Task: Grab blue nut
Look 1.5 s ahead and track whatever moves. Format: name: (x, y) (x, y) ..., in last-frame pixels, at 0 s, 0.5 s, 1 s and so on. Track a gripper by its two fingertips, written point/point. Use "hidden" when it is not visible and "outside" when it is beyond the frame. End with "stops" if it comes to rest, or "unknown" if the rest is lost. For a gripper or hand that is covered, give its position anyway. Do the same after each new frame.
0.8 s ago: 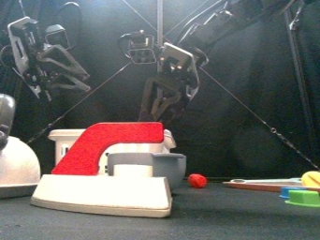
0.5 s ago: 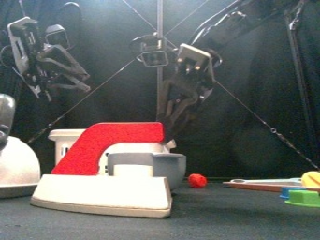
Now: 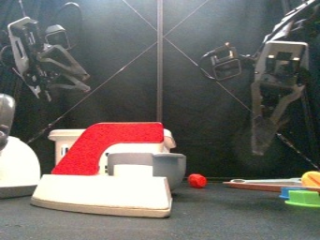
right gripper: (254, 153)/(261, 154) (277, 176)/(286, 178) (286, 190)/(297, 193) (287, 190)/(298, 192)

